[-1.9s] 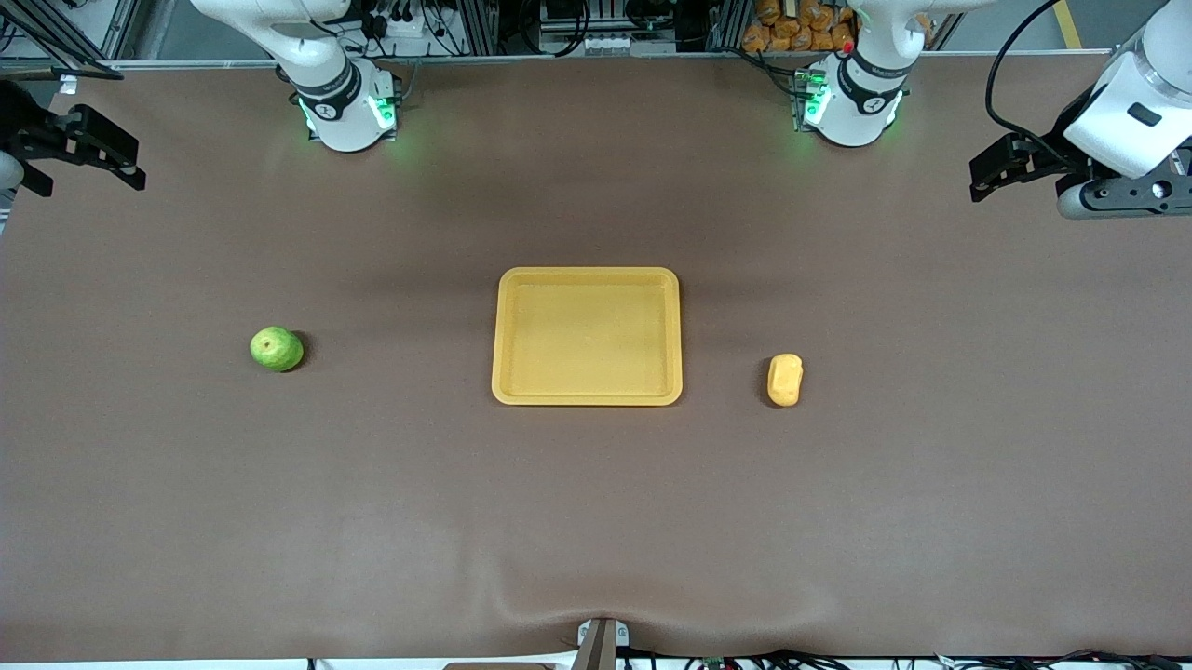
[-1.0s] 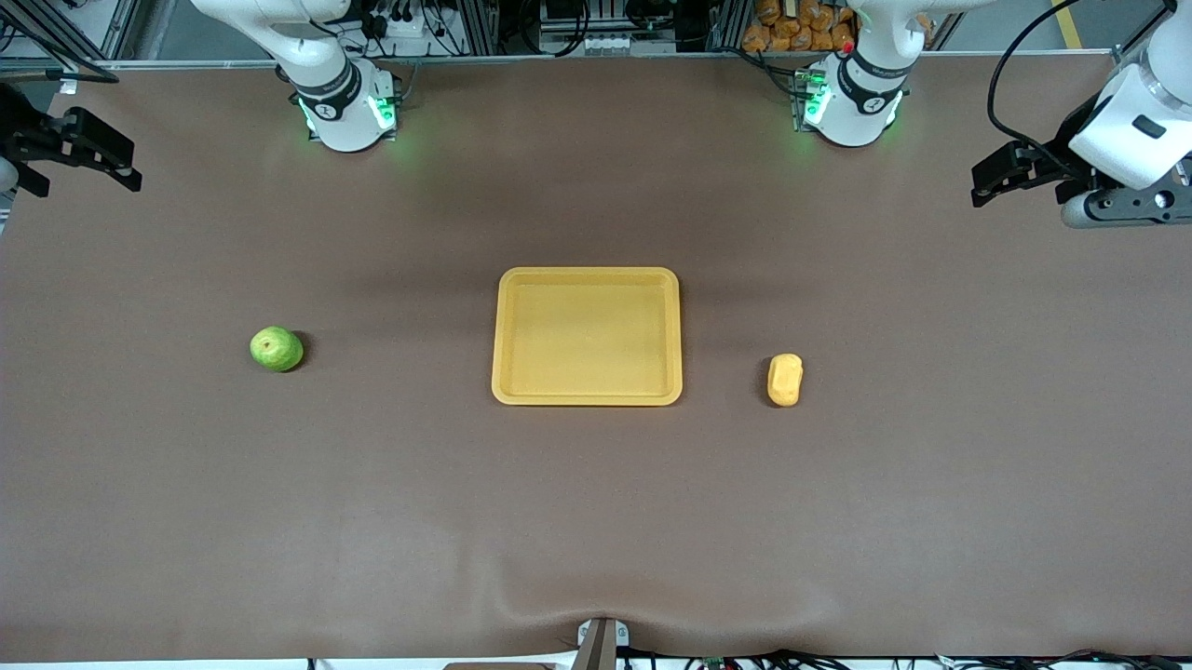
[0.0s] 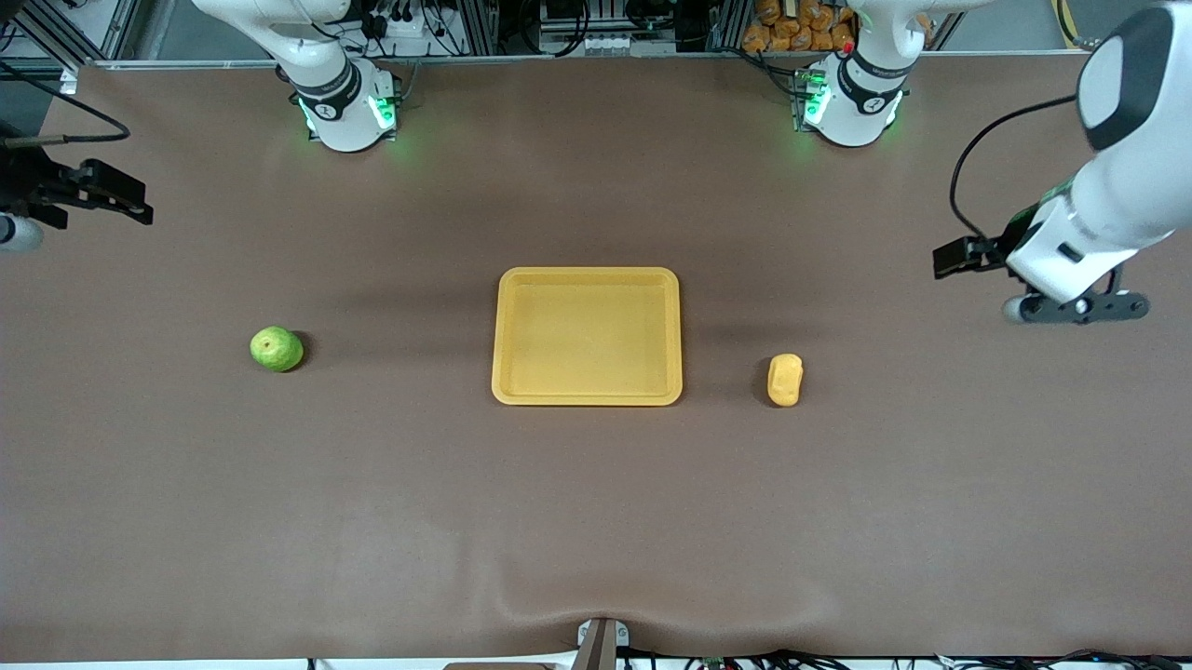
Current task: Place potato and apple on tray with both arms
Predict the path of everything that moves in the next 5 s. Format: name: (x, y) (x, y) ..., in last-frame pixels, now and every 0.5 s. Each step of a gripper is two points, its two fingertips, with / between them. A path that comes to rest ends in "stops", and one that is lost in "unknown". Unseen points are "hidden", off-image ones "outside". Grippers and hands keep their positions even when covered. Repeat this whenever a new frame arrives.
robot's left gripper: (942, 279)/(1012, 276) (893, 309)/(958, 310) (844, 336)/(903, 340) (807, 356)/(862, 364) (795, 367)/(844, 374) (779, 375)/(825, 383) (771, 386)/(813, 394) (773, 389)/(800, 394) (770, 384)/(796, 390) (753, 372)/(780, 378) (700, 364)/(727, 365)
robot's right gripper: (70, 222)/(149, 217) (94, 248)/(167, 244) (109, 274)/(178, 270) (123, 303)/(187, 301) (145, 326)/(205, 325) (166, 334)/(222, 333) (191, 336)/(244, 335) (202, 338)/(253, 338) (207, 341)/(258, 341) (205, 344)/(255, 345) (224, 354)/(272, 355)

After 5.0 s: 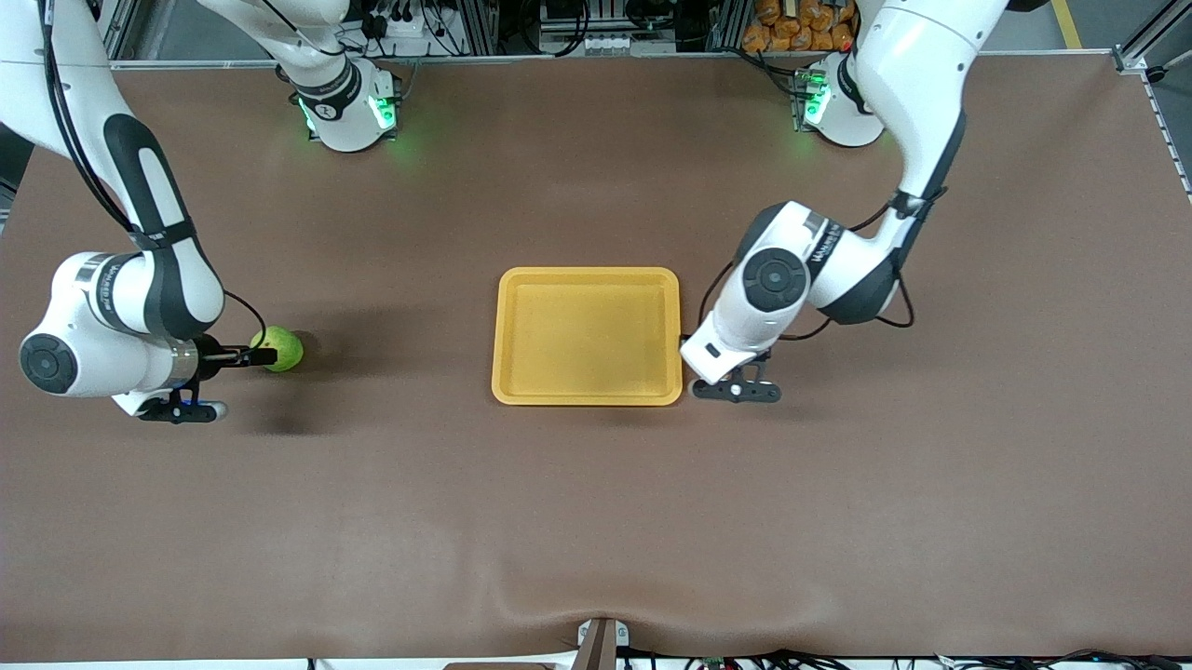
green apple: (276, 348) (276, 348) (276, 348) (278, 349) (283, 352) (293, 353) (337, 347) (402, 344) (468, 341) (490, 341) (513, 341)
robot's left gripper: (700, 364)/(727, 365) (655, 356)/(682, 356) (643, 348)/(668, 347) (642, 347)/(667, 346) (643, 347)/(670, 347) (632, 351)/(681, 350) (679, 363)/(734, 360) (788, 352)/(854, 348) (907, 324)/(983, 322) (1027, 287)/(1110, 287) (1048, 265)/(1134, 263)
robot's right gripper: (224, 354)/(272, 355) (244, 349)/(288, 351) (253, 346)/(295, 348) (250, 350)/(288, 347) (241, 354)/(279, 350) (271, 352)/(312, 352) (315, 344)/(356, 350) (378, 334)/(421, 346) (445, 332)/(485, 347) (486, 331)/(524, 349) (512, 325)/(548, 344)

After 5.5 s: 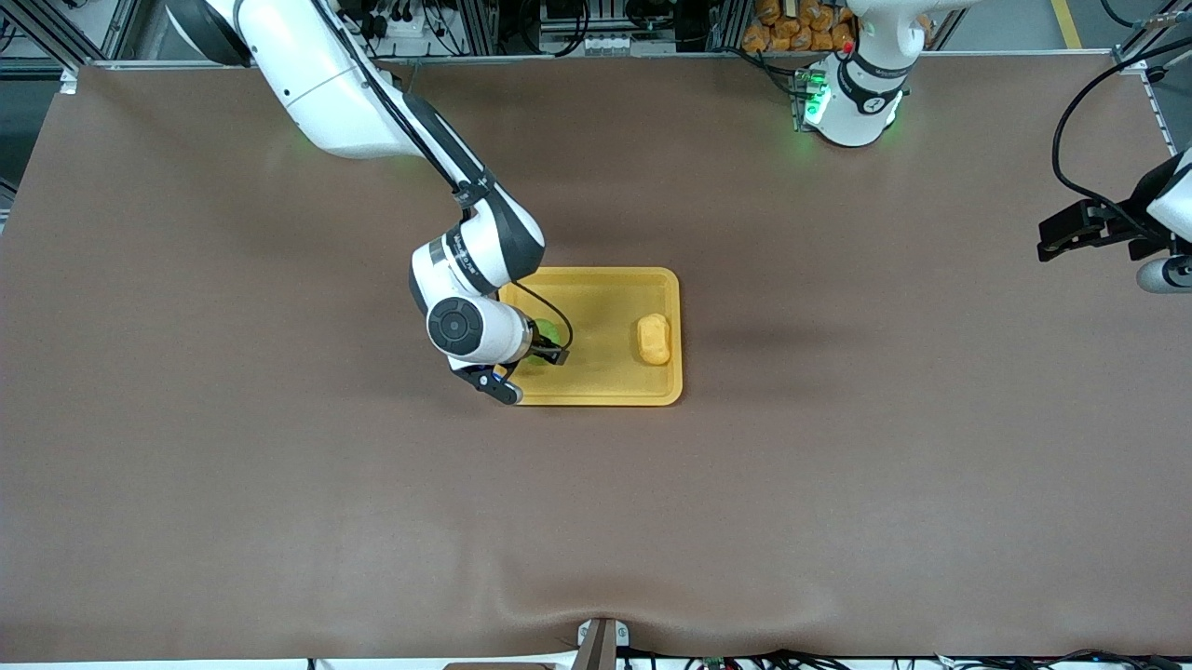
robot's left gripper: (1049, 260)/(1136, 258) (1024, 236)/(1113, 237) (1022, 228)/(1109, 228) (1010, 225)/(1094, 227) (1010, 224)/(1094, 226) (1012, 224)/(1096, 225) (1014, 222)/(1099, 223) (1014, 219)/(1099, 220) (1015, 218)/(1100, 219) (1017, 217)/(1103, 219) (1008, 212)/(1091, 215)
robot's right gripper: (521, 329)/(557, 349) (509, 326)/(552, 349) (458, 347)/(503, 377) (387, 345)/(432, 381) (295, 338)/(344, 373) (191, 336)/(250, 357) (71, 298)/(138, 305) (87, 213)/(164, 212) (84, 203)/(163, 203) (89, 198)/(168, 194) (79, 199)/(159, 195)

